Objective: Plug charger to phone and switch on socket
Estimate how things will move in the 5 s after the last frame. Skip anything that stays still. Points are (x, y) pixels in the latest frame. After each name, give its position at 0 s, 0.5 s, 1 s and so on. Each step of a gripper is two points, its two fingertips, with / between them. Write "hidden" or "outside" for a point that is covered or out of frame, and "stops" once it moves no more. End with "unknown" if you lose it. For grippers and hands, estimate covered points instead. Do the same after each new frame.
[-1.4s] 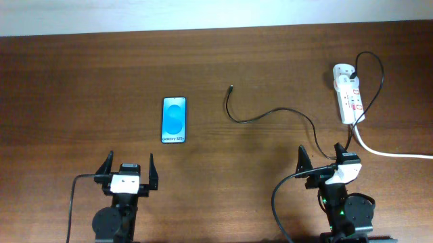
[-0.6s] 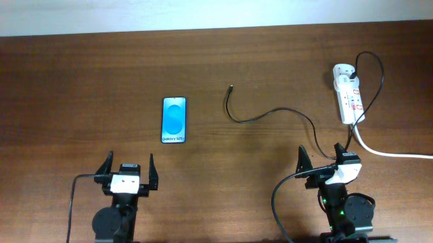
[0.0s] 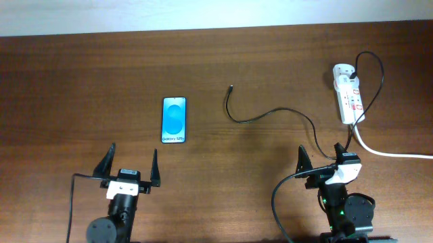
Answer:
blue-screen Galaxy phone: (174, 120) (174, 120) (174, 120) (174, 120) (174, 120) (174, 120) (174, 120) (171, 120) (173, 114) (180, 108) (182, 101)
robot's left gripper: (115, 145)/(155, 150) (134, 75)/(169, 87) (157, 82)/(183, 87) (151, 76)/(184, 78) (159, 114)/(188, 114) (161, 122)/(189, 121) (159, 120)/(188, 119) (162, 120)/(184, 120) (163, 114)/(185, 112) (173, 101)/(194, 94) (176, 109)/(191, 89)

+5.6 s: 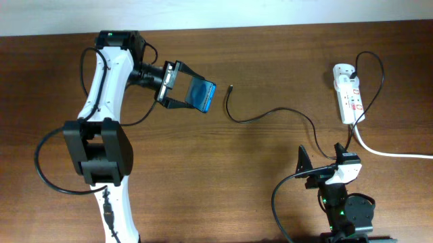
blue-screen Galaxy phone: (200, 94) (203, 90) (204, 90) (204, 89) (204, 89) (204, 89) (200, 95) (195, 105) (203, 108) (206, 108) (230, 106)
robot's left gripper: (195, 104)/(203, 79) (198, 102)/(204, 75) (198, 101)/(204, 74) (199, 101)/(204, 74) (199, 101)/(204, 74) (199, 101)/(204, 74) (194, 107)/(201, 82) (187, 116)/(197, 94) (198, 117)/(209, 95) (202, 117)/(212, 96) (203, 105)/(222, 79)
robot's right gripper: (302, 146)/(336, 144) (302, 146)/(336, 144) (302, 147)/(332, 148) (285, 133)/(314, 133) (305, 123)/(335, 130) (317, 114)/(341, 125) (267, 100)/(283, 106) (212, 100)/(227, 105) (211, 104)/(218, 108) (216, 108)/(217, 109) (233, 109)/(233, 110)

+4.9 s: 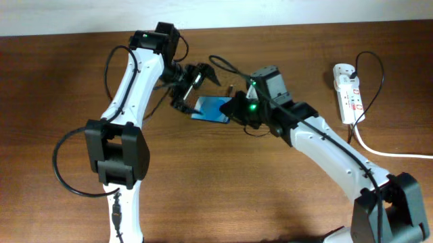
blue-screen Galaxy phone: (212, 109) (303, 93) (284, 70) (279, 63) (268, 61) (255, 62) (258, 56) (259, 55) (223, 53) (176, 71) (160, 79)
robot's left gripper: (203, 113)/(219, 85) (211, 72)/(217, 54) (225, 76)/(232, 60) (229, 77)/(238, 62) (238, 68)/(246, 52) (243, 64)/(250, 46) (254, 46)/(257, 40) (255, 44)/(255, 44) (217, 35)/(217, 35) (167, 63)/(167, 63) (158, 69)/(158, 68)
robot's right gripper: (223, 109)/(224, 109) (313, 98)/(314, 98) (293, 82)/(293, 82) (287, 71)/(287, 72) (278, 75)/(278, 76) (260, 72)/(260, 72) (262, 66)/(262, 66) (262, 66)/(262, 66) (254, 65)/(254, 89) (238, 144)/(255, 148) (228, 77)/(243, 79)

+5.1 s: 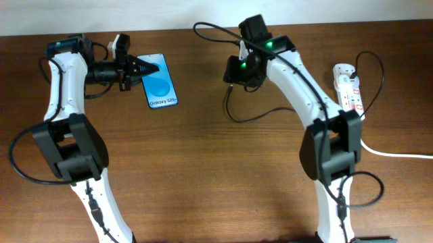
blue-screen Galaxy phone: (157, 81) (158, 82) (158, 82) (162, 83) (179, 83) (201, 82) (204, 82) (206, 80) stops
black charger cable: (309, 117) (309, 117) (309, 117) (312, 116) (318, 122) (314, 132) (304, 132) stops
robot's left gripper: (158, 69)/(158, 69) (158, 70)/(158, 70) (158, 70)/(158, 70) (158, 70)/(158, 70) (185, 72)/(185, 72) (203, 67)/(203, 67) (203, 66)/(203, 66) (210, 67)/(210, 67) (209, 68)/(209, 67) (210, 68)/(210, 68) (213, 68)/(213, 68)
robot's right gripper: (225, 78)/(237, 81) (225, 94)/(231, 95) (228, 94)/(228, 94) (238, 66)/(238, 66) (275, 92)/(276, 92) (250, 131)/(250, 131) (207, 129)/(207, 129) (207, 131)/(207, 131) (207, 127)/(207, 127) (208, 125)/(209, 125) (211, 124)/(211, 124)

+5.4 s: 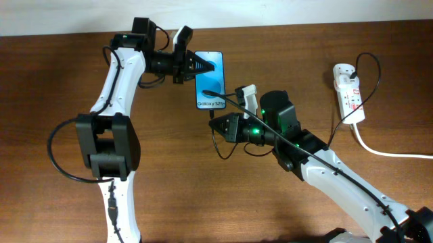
blue-screen Galaxy phone: (210, 80) (211, 84) (208, 96) (205, 104) (200, 105) stops
robot's left gripper: (214, 68)/(214, 68) (217, 70)/(217, 70) (212, 79)/(212, 79) (208, 93)/(208, 93) (202, 95)/(205, 94) (193, 98)/(202, 95) (190, 99)/(204, 94) (164, 81)/(189, 75) (131, 59)/(167, 57) stops
robot's right gripper: (212, 121)/(213, 121) (214, 117)/(221, 118) (224, 117)/(242, 121) (234, 127)/(255, 134) (234, 127)/(255, 134) (234, 127)/(255, 134) (234, 129)/(255, 134) (234, 130)/(256, 133) (320, 124)/(349, 134) (401, 93)/(431, 116) (410, 89)/(429, 113)

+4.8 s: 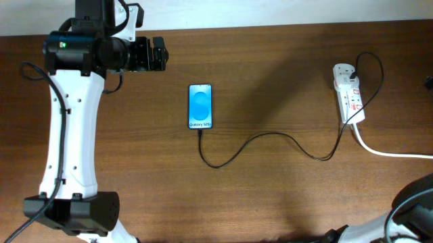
robot's right gripper: (428, 80)/outside (376, 84)/(398, 103) (360, 91)/(382, 108) (354, 93)/(377, 109) (357, 91)/(378, 110) (357, 92)/(379, 111) (354, 92)/(376, 111) (411, 63)/(432, 89) (301, 65)/(338, 66) (320, 106)/(365, 108) (327, 119)/(373, 121)

